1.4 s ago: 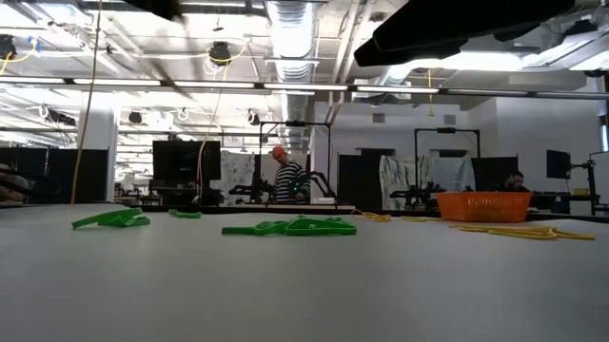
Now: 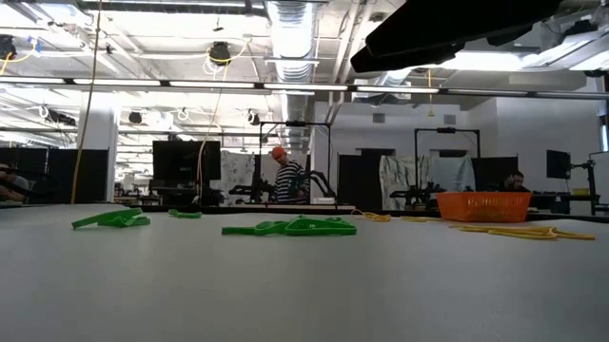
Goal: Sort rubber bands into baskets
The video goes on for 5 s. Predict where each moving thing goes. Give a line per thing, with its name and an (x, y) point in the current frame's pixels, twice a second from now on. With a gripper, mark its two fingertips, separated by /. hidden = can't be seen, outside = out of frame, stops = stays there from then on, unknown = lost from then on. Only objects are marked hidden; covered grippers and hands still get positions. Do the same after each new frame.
green rubber band: (107, 219) (107, 219) (107, 219) (107, 219) (107, 219) (109, 218) (105, 211) (127, 188) (150, 166) (158, 144) (158, 124)
green rubber band: (123, 220) (123, 220) (123, 220) (123, 220) (123, 220) (123, 220) (116, 218) (137, 206) (157, 195) (165, 183) (158, 181)
green rubber band: (131, 221) (131, 221) (131, 221) (131, 221) (131, 221) (131, 221) (127, 220) (145, 221) (164, 222) (167, 219) (159, 216)
robot's left gripper: outside outside outside (65, 89)/(25, 92) (110, 181)/(99, 195) (106, 217)/(103, 224) (113, 214)/(113, 214) (167, 134)/(167, 134) (157, 169)/(157, 169) (170, 138)/(170, 138) (166, 126)/(166, 126)
robot's right gripper: (368, 51)/(354, 70) (368, 51)/(354, 70) (368, 51)/(354, 70) (373, 61)/(359, 78) (377, 69)/(362, 85) (378, 72)/(363, 87) (378, 73)/(364, 88) (368, 73)/(357, 88) (349, 113)/(346, 118) (310, 77)/(312, 90) (243, 108)/(249, 114)

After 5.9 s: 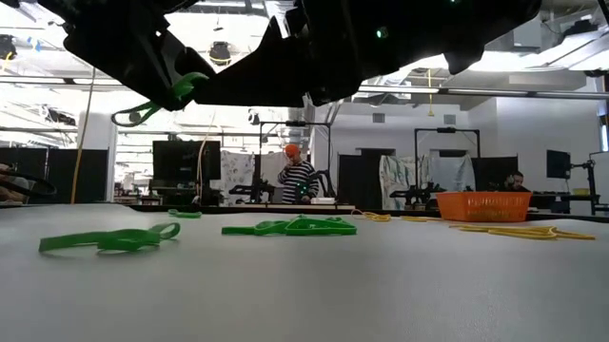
green rubber band: (160, 100) (165, 97) (180, 112) (219, 134) (276, 150) (336, 158) (390, 161) (444, 164) hidden hidden hidden
robot's left gripper: (169, 105)/(169, 105) (174, 100)/(174, 100) (191, 100)/(187, 97) (207, 131)/(195, 127) (192, 151)/(181, 151) (209, 138)/(205, 134) (204, 136)/(200, 129) stops
robot's right gripper: (200, 96)/(204, 97) (201, 95)/(203, 95) (203, 98)/(203, 98) (228, 133)/(229, 133) (283, 134)/(283, 134) (356, 143)/(356, 143) (434, 140)/(434, 140) (474, 153)/(474, 153) (485, 155)/(487, 154) (480, 158)/(490, 150) (458, 158)/(465, 154)

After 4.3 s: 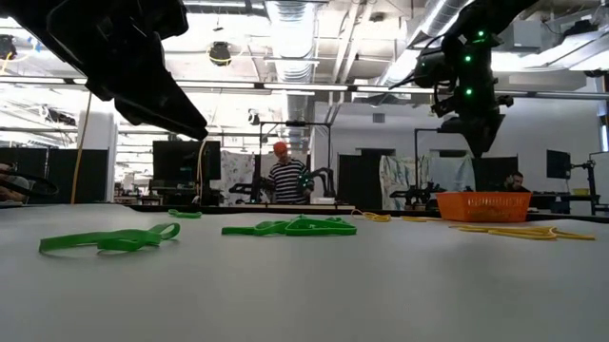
green rubber band: (99, 241) (99, 241) (99, 241) (99, 241) (99, 241) (102, 243) (131, 224) (183, 173) (241, 72) (248, 60) (255, 60)
green rubber band: (138, 237) (138, 237) (138, 237) (138, 237) (138, 237) (140, 238) (156, 222) (185, 208) (227, 244) (245, 250) (245, 250)
robot's left gripper: (205, 136)/(204, 128) (205, 136)/(203, 128) (205, 135)/(203, 129) (205, 136)/(203, 129) (187, 151)/(180, 144) (124, 193)/(101, 188) (126, 249)/(118, 252) (188, 142)/(188, 142) (251, 60)/(251, 60) (263, 50)/(263, 50) (273, 39)/(273, 39)
robot's right gripper: (482, 157)/(489, 151) (468, 159)/(477, 155) (453, 150)/(456, 149) (470, 131)/(469, 132) (475, 137)/(472, 142) (459, 118)/(451, 131) (438, 98)/(430, 112) (417, 80)/(412, 94) (357, 26)/(354, 45) (282, 30)/(283, 57) (280, 39)/(281, 65)

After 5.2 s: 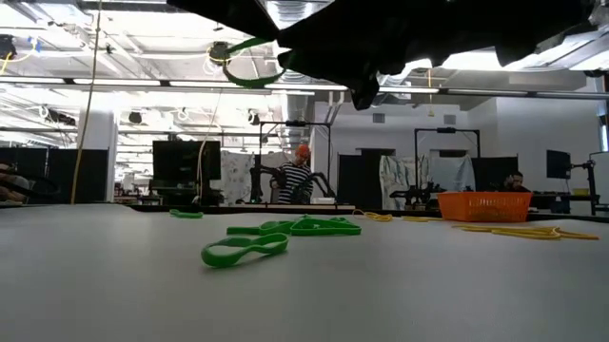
green rubber band: (259, 63) (295, 95) (344, 120) (400, 139) (444, 163) (464, 173) (465, 185) hidden hidden hidden hidden
robot's left gripper: (276, 36)/(276, 36) (274, 42)/(274, 43) (238, 107)/(236, 109) (231, 131)/(232, 126) (228, 120)/(231, 110) (229, 119)/(232, 107) (227, 118)/(229, 106) (227, 118)/(229, 107) (226, 119)/(227, 108) (223, 123)/(225, 115) (223, 124)/(224, 116)
robot's right gripper: (279, 43)/(281, 64) (288, 79)/(288, 79) (339, 106)/(339, 106) (395, 134)/(396, 134) (438, 153)/(438, 153) (459, 157)/(460, 157) (463, 176)/(471, 172) (450, 173)/(466, 169) (424, 163)/(436, 161) (404, 151)/(409, 152) (408, 109)/(400, 118)

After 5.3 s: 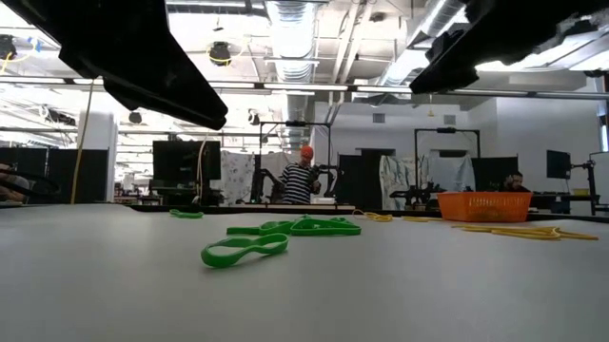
green rubber band: (245, 250) (245, 250) (245, 250) (240, 250) (250, 239) (334, 179) (391, 156) (441, 155) (472, 173) (483, 187) (485, 187)
robot's left gripper: (222, 124)/(223, 117) (212, 138)/(210, 131) (207, 145)/(204, 139) (204, 147)/(200, 141) (203, 148)/(199, 142) (203, 148)/(199, 143) (203, 148)/(199, 144) (205, 146)/(202, 142) stops
robot's right gripper: (432, 74)/(409, 94) (409, 116)/(378, 131) (311, 202)/(291, 199) (267, 264)/(252, 255) (288, 257)/(287, 257) (347, 165)/(347, 165) (399, 127)/(399, 127) (449, 143)/(449, 143) (476, 159)/(476, 159) (484, 186)/(487, 184) (470, 180)/(487, 172)

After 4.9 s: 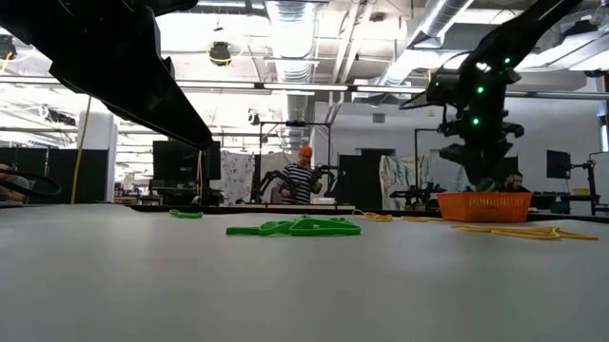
green rubber band: (259, 229) (259, 229) (259, 229) (259, 229) (259, 229) (258, 222) (250, 187) (264, 152) (268, 137) (285, 143) (358, 144)
robot's left gripper: (209, 146)/(207, 142) (208, 147)/(206, 144) (195, 192)/(195, 194) (220, 201)/(222, 206) (236, 209)/(236, 214) (252, 243)/(252, 245) (249, 178)/(249, 178) (267, 143)/(267, 143) (273, 131)/(273, 131) (272, 140)/(272, 140) (247, 146)/(250, 150)
robot's right gripper: (473, 185)/(487, 177) (457, 154)/(475, 148) (434, 125)/(447, 128) (419, 80)/(422, 93) (451, 14)/(438, 45) (449, 24)/(428, 58) (374, 106)/(369, 121) (301, 120)/(299, 117) (283, 165)/(285, 155) (287, 159)/(287, 158) (346, 145)/(346, 145)

